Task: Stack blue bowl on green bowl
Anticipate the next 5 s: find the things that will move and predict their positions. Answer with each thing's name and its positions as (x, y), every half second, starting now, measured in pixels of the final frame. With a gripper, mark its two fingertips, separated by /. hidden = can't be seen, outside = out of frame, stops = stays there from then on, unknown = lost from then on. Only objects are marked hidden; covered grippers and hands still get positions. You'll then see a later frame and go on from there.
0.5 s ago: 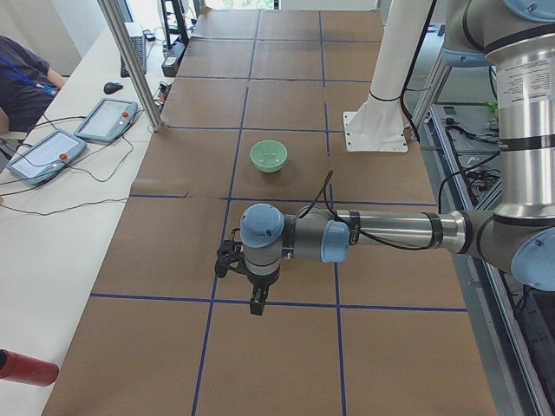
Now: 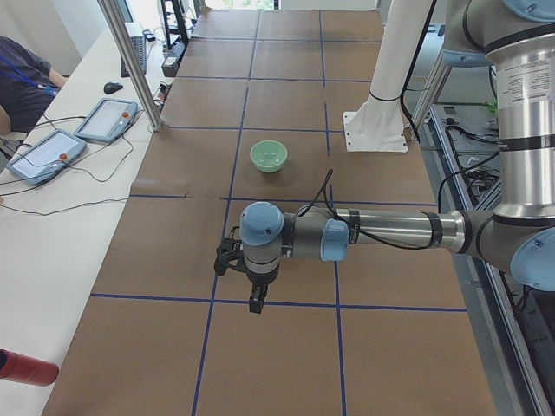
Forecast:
blue bowl: hidden hidden (265, 233) (265, 233) (265, 233) (264, 230) (262, 206) (259, 182) (264, 154) (267, 144) (267, 148)
black robot gripper: (255, 313)/(258, 302) (248, 299)/(251, 289) (242, 285)/(246, 275) (255, 269)/(256, 259) (265, 255)/(265, 246) (265, 248)/(265, 245) (265, 221)/(265, 218) (265, 194)/(264, 192) (272, 165)/(271, 162) (276, 155)/(274, 152) (275, 160)/(273, 157)

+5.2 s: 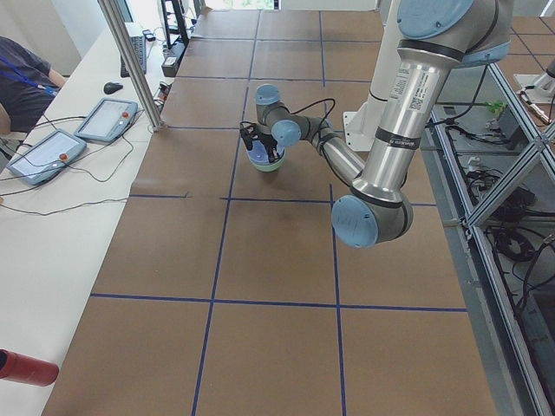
black robot gripper: (275, 161)/(273, 159) (275, 164)/(272, 159) (276, 166)/(272, 159) (269, 179)/(266, 172) (259, 202)/(259, 194) (252, 251)/(255, 241) (261, 295)/(263, 284) (266, 317)/(268, 306) stops

